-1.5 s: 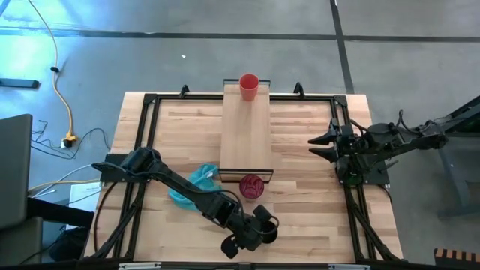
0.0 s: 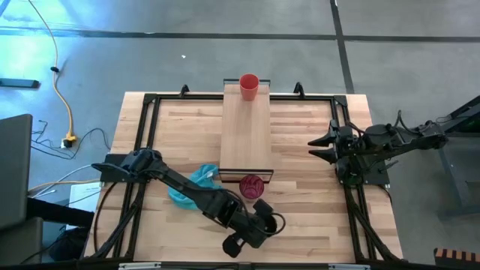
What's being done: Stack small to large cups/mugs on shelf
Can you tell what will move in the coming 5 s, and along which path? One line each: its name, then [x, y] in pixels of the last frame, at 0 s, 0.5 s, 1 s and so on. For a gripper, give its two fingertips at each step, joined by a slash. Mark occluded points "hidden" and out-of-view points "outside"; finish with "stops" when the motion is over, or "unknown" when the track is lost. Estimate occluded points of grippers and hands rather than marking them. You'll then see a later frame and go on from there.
dark metal cup: [265, 227] [258, 211] [255, 201] [257, 199] [255, 199] [252, 200] [251, 167] [249, 136] [246, 115] stops
robot's left gripper: [261, 236]/[261, 236] [253, 226]/[253, 226] [252, 207]/[252, 207] [253, 209]/[253, 209] [252, 212]/[252, 212] [248, 210]/[248, 210] [247, 178]/[247, 178] [248, 143]/[248, 143] [247, 120]/[247, 120] [247, 113]/[247, 113] [249, 117]/[249, 117]
robot's right gripper: [308, 151]/[307, 144] [307, 153]/[307, 147] [307, 153]/[307, 147] [307, 154]/[307, 147] [307, 154]/[307, 148] [307, 154]/[307, 148] [307, 154]/[307, 147] [307, 154]/[307, 147] [301, 157]/[301, 151] [296, 160]/[296, 153] [294, 161]/[294, 154]

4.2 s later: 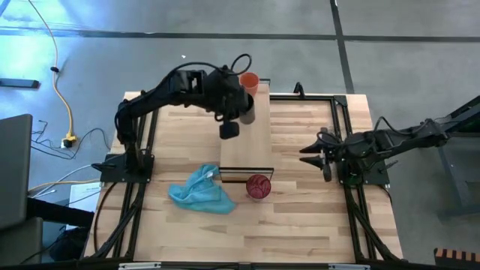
dark metal cup: [245, 109] [245, 110] [247, 114] [247, 115] [248, 116] stops
robot's left gripper: [246, 114]/[246, 114] [247, 113]/[247, 113] [249, 119]/[249, 119] [250, 119]/[250, 119] [250, 119]/[250, 119] [252, 122]/[252, 122] [251, 122]/[251, 124] [251, 120]/[251, 125] [248, 115]/[248, 120] [237, 105]/[237, 110] [205, 128]/[204, 134]
robot's right gripper: [299, 159]/[299, 152] [294, 160]/[295, 154] [293, 161]/[294, 154] [294, 161]/[294, 154] [294, 161]/[294, 154] [294, 161]/[294, 154] [294, 161]/[294, 154] [294, 161]/[294, 154] [294, 161]/[294, 154] [294, 161]/[294, 154] [288, 175]/[286, 169]

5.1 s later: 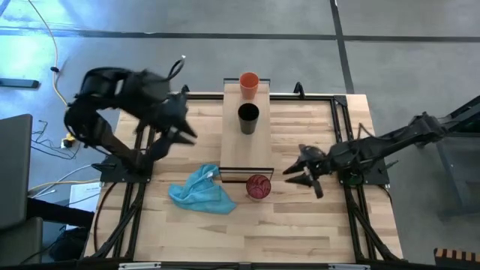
translucent magenta cup: [258, 187] [258, 187] [258, 187] [258, 187] [258, 187] [258, 187] [259, 187] [259, 188] [260, 188] [261, 183] [261, 171]
robot's left gripper: [198, 137]/[196, 143] [180, 161]/[177, 168] [170, 177]/[168, 185] [169, 187]/[166, 195] [168, 194]/[167, 201] [164, 196]/[163, 204] stops
robot's right gripper: [285, 181]/[283, 174] [268, 191]/[266, 183] [269, 200]/[266, 193] [266, 201]/[264, 194] [264, 203]/[261, 196] [262, 201]/[260, 195] [262, 203]/[260, 197] [261, 200]/[261, 200] [261, 203]/[261, 203] [263, 199]/[263, 199] [265, 184]/[265, 184]

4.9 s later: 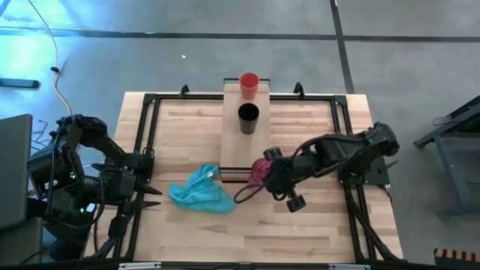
translucent magenta cup: [262, 174] [258, 161] [256, 149] [253, 140] [252, 141] [253, 146] [253, 147] stops
robot's right gripper: [266, 188]/[266, 188] [263, 174]/[263, 174] [260, 162]/[260, 162] [258, 152]/[258, 152] [257, 153]/[257, 153] [256, 157]/[256, 157] stops

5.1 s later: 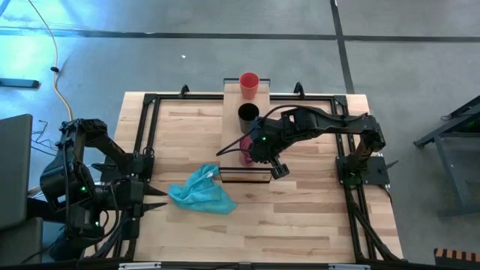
robot's left gripper: [168, 195]/[168, 203] [168, 196]/[168, 203] [168, 196]/[168, 203] [168, 196]/[168, 203] [168, 196]/[168, 203] [168, 194]/[168, 201] [170, 177]/[171, 184] [164, 157]/[167, 164] [155, 136]/[158, 144] [143, 106]/[145, 113] [135, 104]/[133, 112]
robot's right gripper: [255, 160]/[255, 160] [256, 162]/[254, 158] [255, 161]/[253, 156] [255, 158]/[253, 152] [257, 160]/[254, 153] [268, 160]/[266, 153] [290, 158]/[287, 150] [317, 148]/[313, 138] [326, 148]/[321, 138] [321, 144]/[317, 133] [309, 131]/[307, 120]

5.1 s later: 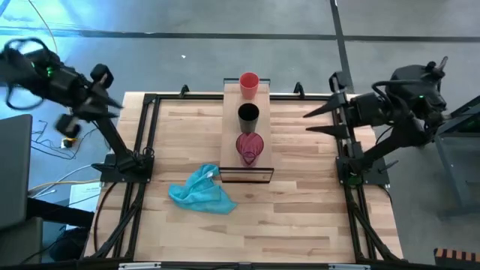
robot's left gripper: [127, 110]/[123, 117] [47, 134]/[38, 138] [77, 133]/[70, 138] [118, 128]/[113, 134] [120, 145]/[114, 150] [127, 162]/[121, 167] [131, 170]/[125, 175] [147, 171]/[141, 176] [155, 166]/[150, 170] [161, 160]/[155, 164] [169, 159]/[165, 163]
robot's right gripper: [306, 128]/[304, 117] [296, 126]/[294, 115] [298, 131]/[295, 120] [296, 133]/[293, 123] [284, 138]/[280, 128] [280, 137]/[277, 126] [274, 138]/[271, 128] [271, 137]/[269, 126] [268, 138]/[265, 127] [268, 139]/[265, 128] [269, 143]/[266, 133]

